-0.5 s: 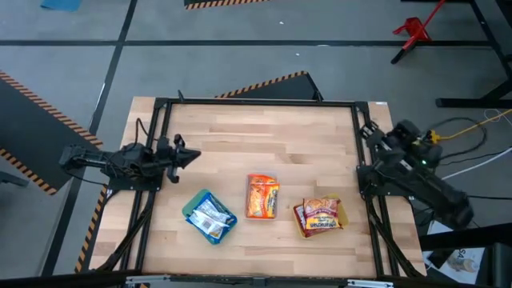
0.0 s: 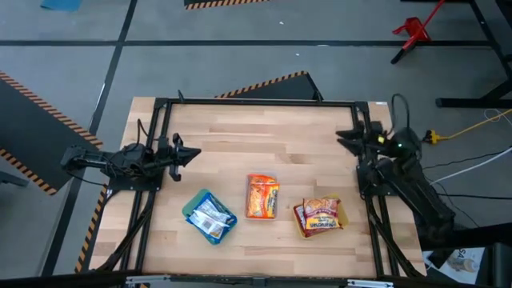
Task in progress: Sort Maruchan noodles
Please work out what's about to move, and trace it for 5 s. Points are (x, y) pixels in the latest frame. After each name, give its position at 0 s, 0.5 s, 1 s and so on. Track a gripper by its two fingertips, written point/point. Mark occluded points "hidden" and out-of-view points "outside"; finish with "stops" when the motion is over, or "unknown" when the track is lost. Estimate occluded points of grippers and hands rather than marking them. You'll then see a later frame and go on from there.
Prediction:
robot's right gripper: (339, 138)/(338, 132) (323, 154)/(322, 146) stops

